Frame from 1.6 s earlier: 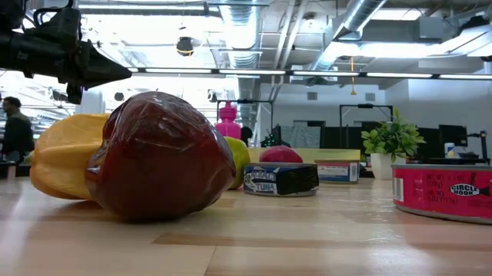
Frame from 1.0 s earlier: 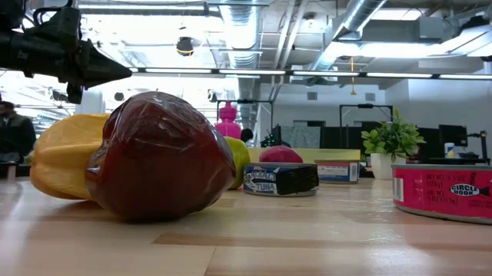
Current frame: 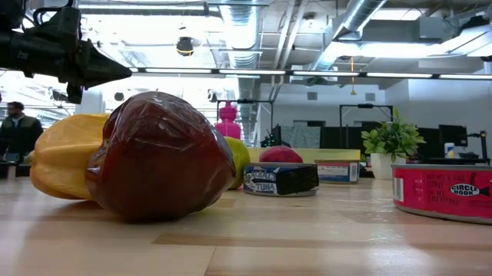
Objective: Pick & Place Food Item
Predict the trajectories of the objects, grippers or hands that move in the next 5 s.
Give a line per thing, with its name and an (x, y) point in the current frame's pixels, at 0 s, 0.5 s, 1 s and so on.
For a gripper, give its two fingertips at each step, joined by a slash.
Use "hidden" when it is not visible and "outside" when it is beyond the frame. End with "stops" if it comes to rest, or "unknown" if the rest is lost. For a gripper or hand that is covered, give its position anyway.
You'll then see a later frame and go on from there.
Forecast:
robot's left gripper: (132, 73)/(132, 73) (132, 73)/(132, 73) (132, 73)/(132, 73) (132, 73)/(132, 73) (132, 73)/(132, 73) (132, 73)/(132, 73) (132, 73)/(132, 73) (132, 73)/(132, 73) (133, 73)/(133, 73) (135, 79)/(135, 79) (135, 83)/(135, 83)
robot's right gripper: outside outside outside outside outside outside outside (362, 13)/(367, 54) (292, 103)/(291, 114) (274, 157)/(274, 158) (274, 163)/(275, 164)

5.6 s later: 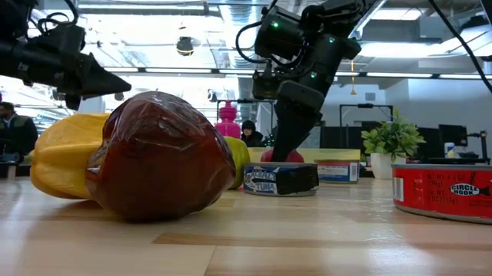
small red fruit: (282, 165) (268, 73) hidden hidden hidden hidden hidden hidden hidden hidden hidden
robot's left gripper: (131, 88)/(131, 88) (129, 76)/(129, 76) stops
robot's right gripper: (274, 163)/(276, 164) (260, 54)/(263, 71) outside outside outside outside outside outside outside outside outside

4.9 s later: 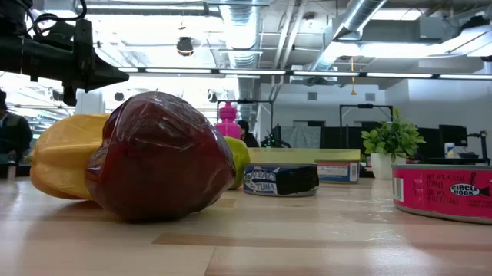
yellow-green round fruit: (224, 163) (224, 163) (224, 163) (224, 163) (224, 163) (224, 163) (224, 163) (222, 126) hidden hidden hidden
robot's right gripper: outside outside (327, 36)/(326, 51) (241, 82)/(237, 89) (206, 136)/(204, 136) (214, 149)/(211, 149) (216, 158)/(213, 158) (219, 150)/(216, 151) outside outside outside

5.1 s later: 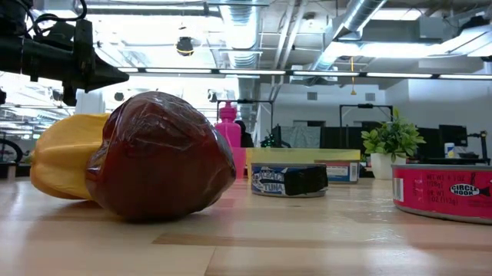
robot's right gripper: outside outside outside outside outside outside outside outside outside outside/(204, 49) (144, 124)/(176, 138)

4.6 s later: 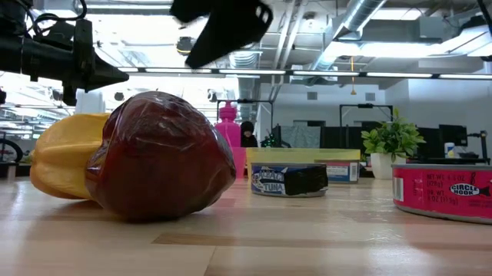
robot's right gripper: (184, 26)/(193, 70) (139, 126)/(173, 139) (126, 142)/(171, 156) outside/(174, 38) outside outside outside outside outside outside outside

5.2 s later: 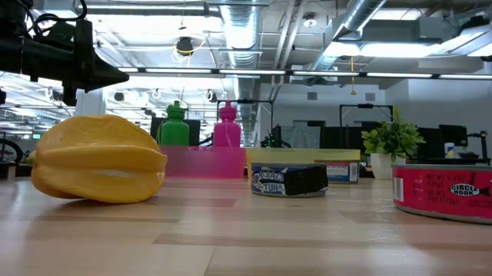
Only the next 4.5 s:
robot's right gripper: outside outside outside outside outside outside outside/(260, 14) (150, 70)/(178, 92) (121, 133)/(153, 143) (135, 166)/(165, 171)

